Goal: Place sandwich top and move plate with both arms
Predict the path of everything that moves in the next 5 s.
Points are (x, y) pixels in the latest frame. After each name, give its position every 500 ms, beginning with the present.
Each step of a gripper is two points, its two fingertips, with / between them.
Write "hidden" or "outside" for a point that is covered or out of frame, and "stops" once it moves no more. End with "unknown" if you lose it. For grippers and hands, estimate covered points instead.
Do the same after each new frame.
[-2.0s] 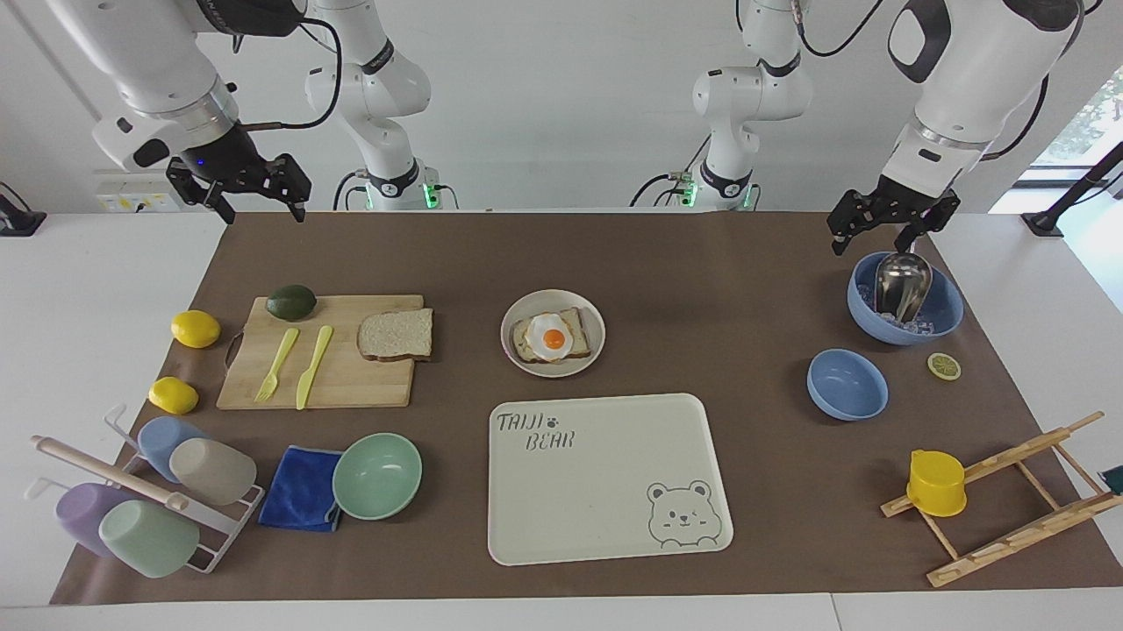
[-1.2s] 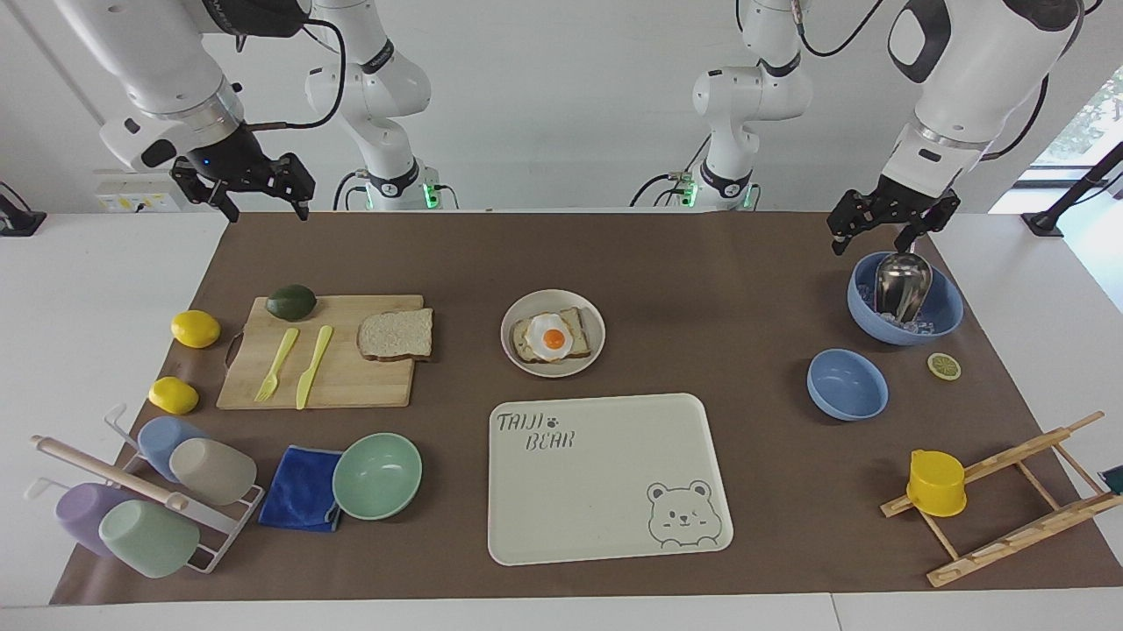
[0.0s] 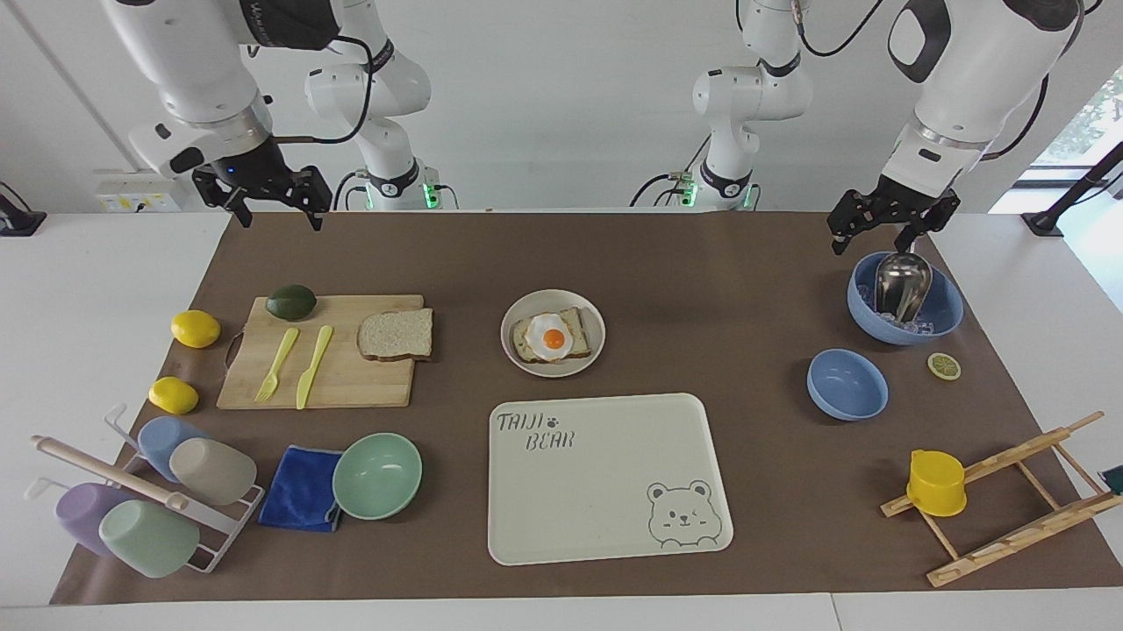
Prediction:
plain bread slice: (395, 335) (395, 335) (395, 335) (395, 335) (395, 335) (395, 335) (394, 335) (392, 335) (397, 329) (428, 302) (472, 289)
robot's right gripper: (262, 224)/(327, 229) (366, 280)/(422, 291) (425, 314)/(466, 327) (404, 323)/(446, 335) (397, 326)/(439, 337) (396, 326)/(435, 336) (398, 326)/(433, 335) (400, 327)/(429, 334) (412, 327)/(419, 329) (436, 295)/(440, 297) (498, 271)/(503, 272)

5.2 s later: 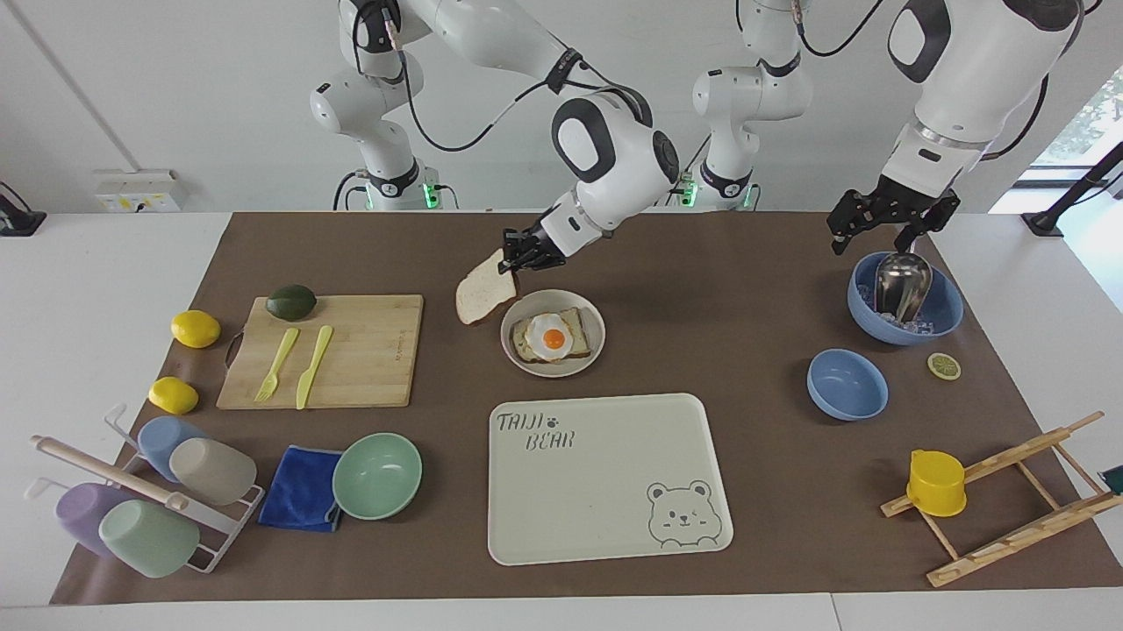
plain bread slice: (486, 286) (522, 302) (537, 303) (546, 319) (548, 323) stops
robot's left gripper: (840, 252)/(900, 250) (858, 252)/(916, 248) (864, 252)/(922, 248) (864, 252)/(922, 248) (864, 252)/(922, 248) (860, 252)/(918, 248) (855, 254)/(913, 250) (803, 274)/(858, 274) (695, 315)/(745, 319) (618, 350)/(663, 353) (606, 348)/(651, 352)
robot's right gripper: (515, 274)/(519, 276) (533, 286)/(537, 287) (548, 289)/(552, 290) (558, 302)/(562, 302) (565, 306)/(570, 307) (573, 307)/(590, 309) (558, 306)/(593, 311) (438, 284)/(496, 296) (330, 236)/(390, 246) (296, 216)/(357, 219) (270, 205)/(330, 206)

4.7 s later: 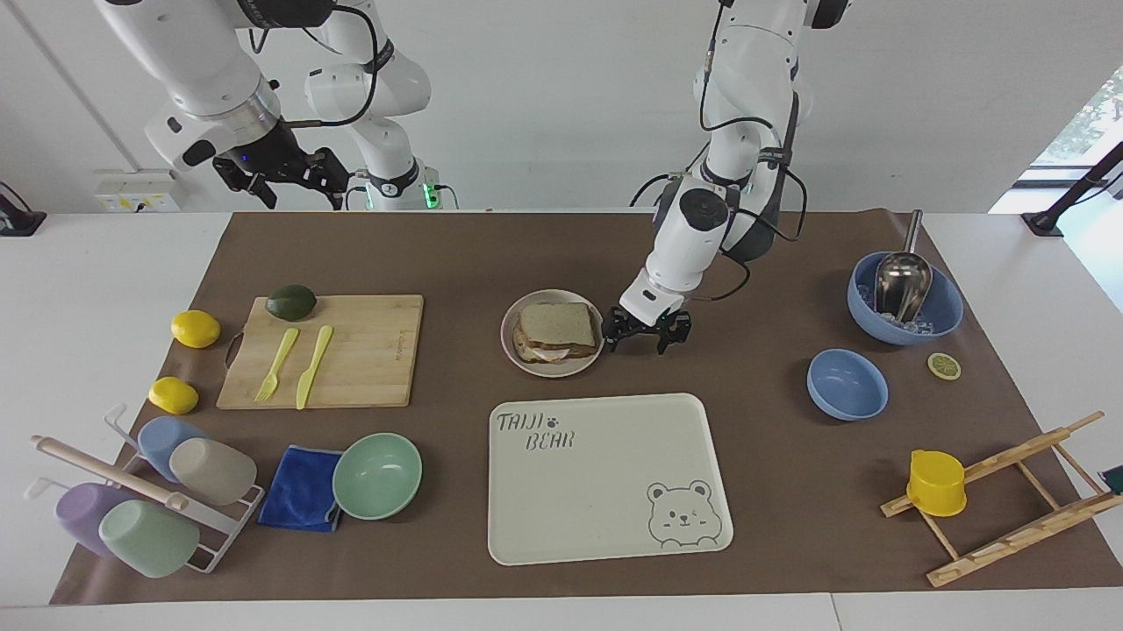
plain bread slice: (556, 326) (556, 326) (556, 326) (558, 326) (558, 326) (566, 323) (604, 353) (609, 412) (619, 458) (620, 467) (619, 468)
round white plate: (553, 333) (553, 333) (553, 333) (556, 333) (555, 333) (564, 332) (599, 361) (604, 419) (614, 466) (613, 477) (612, 478)
bread slice with fried egg: (551, 337) (551, 337) (551, 337) (554, 337) (555, 337) (563, 335) (597, 367) (604, 424) (612, 472) (613, 481) (612, 482)
robot's left gripper: (612, 351)/(657, 355) (598, 340)/(642, 345) (592, 334)/(630, 338) (601, 335)/(608, 336) (603, 334)/(604, 334) (611, 326)/(613, 326) (653, 347)/(655, 347) (655, 402)/(656, 402) (665, 453)/(667, 452) (660, 457)/(663, 456) (673, 448)/(708, 437)
robot's right gripper: (276, 203)/(338, 205) (263, 211)/(323, 213) (244, 217)/(304, 218) stops

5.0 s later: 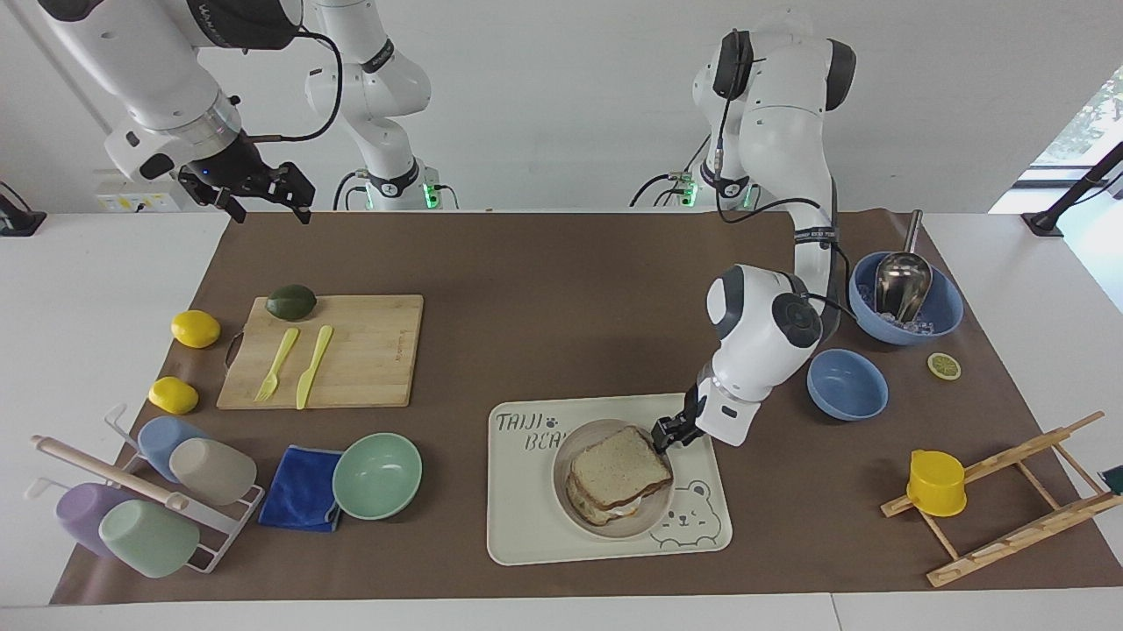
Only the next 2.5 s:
robot's left gripper: (675, 447)/(711, 436) (779, 394)/(822, 378) (844, 321)/(892, 306) (848, 267)/(906, 263) (824, 271)/(880, 271) (832, 253)/(892, 253)

